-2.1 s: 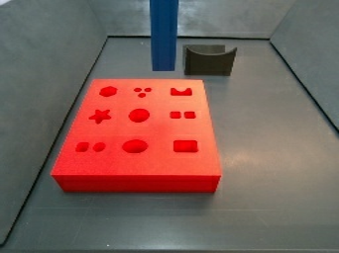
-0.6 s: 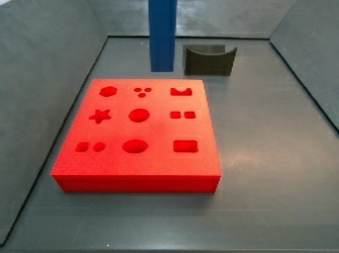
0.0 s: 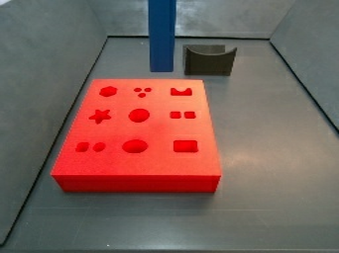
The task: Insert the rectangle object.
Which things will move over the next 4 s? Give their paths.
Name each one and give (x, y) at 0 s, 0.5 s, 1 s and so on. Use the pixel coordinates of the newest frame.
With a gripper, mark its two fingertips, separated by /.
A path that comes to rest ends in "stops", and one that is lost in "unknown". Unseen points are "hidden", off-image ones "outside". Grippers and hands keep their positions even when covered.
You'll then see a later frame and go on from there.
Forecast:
blue rectangular peg: (162, 26) (160, 29) (181, 43) (201, 54) (204, 81) (198, 99) (194, 100) (184, 109) (173, 126)
red shape-hole board: (139, 132) (139, 132) (139, 132) (139, 132) (139, 132) (139, 132) (139, 132) (135, 132) (128, 132)
gripper: outside outside outside outside (225, 49)/(188, 50) (215, 72)/(180, 73) (213, 72)/(178, 73) (206, 72)/(173, 72) (189, 102)/(159, 103)

